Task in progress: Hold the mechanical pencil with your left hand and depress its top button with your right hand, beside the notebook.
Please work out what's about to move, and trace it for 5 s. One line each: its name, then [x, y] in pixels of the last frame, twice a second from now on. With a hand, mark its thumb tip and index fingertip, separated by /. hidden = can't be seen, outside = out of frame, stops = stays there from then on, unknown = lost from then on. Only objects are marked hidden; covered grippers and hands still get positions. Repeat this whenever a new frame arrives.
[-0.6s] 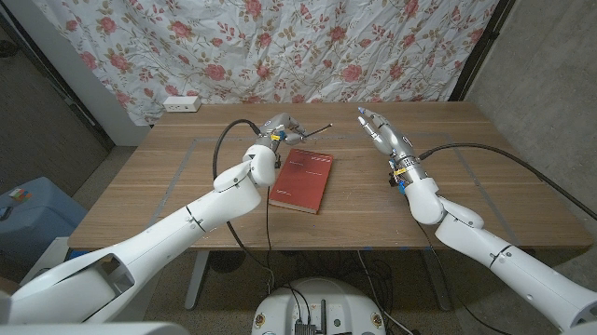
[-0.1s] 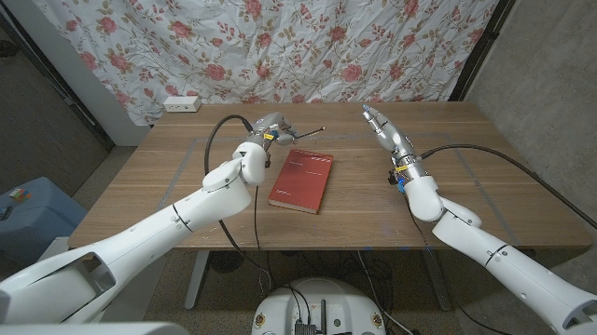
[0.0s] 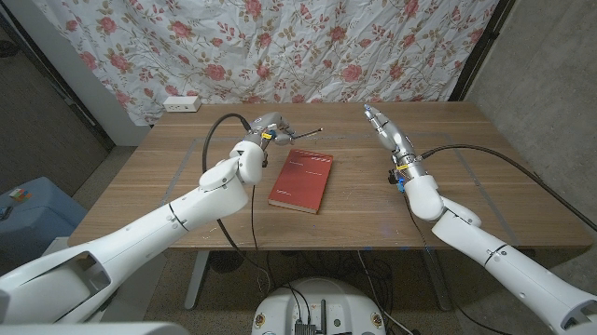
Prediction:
black and silver mechanical pencil: [299, 137] [293, 142] [286, 148] [279, 154] [274, 159] [276, 162] [278, 165] [281, 166] stops
left robot hand: [294, 141]/[294, 135] [286, 147]/[287, 140] [278, 152]/[280, 145] [270, 156]/[274, 150] [264, 160]/[269, 155] [267, 162]/[271, 157] [269, 165]/[272, 159] [273, 166]/[277, 160] [275, 168]/[280, 161] [275, 171]/[279, 158] [274, 174]/[278, 156]
right robot hand: [365, 112]/[366, 105] [374, 110]/[372, 107] [383, 108]/[378, 109] [389, 110]/[383, 114] [394, 113]/[386, 118] stops

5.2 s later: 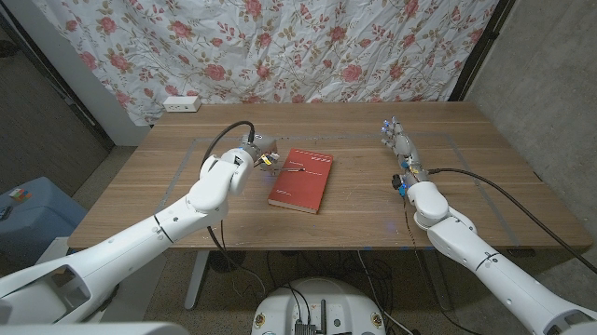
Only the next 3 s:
left robot hand: [274, 175]/[277, 155] [276, 176]/[276, 156] [276, 174]/[274, 156] [276, 167]/[271, 153] [275, 160]/[269, 148] [272, 152]/[266, 143] [270, 143]/[263, 134]

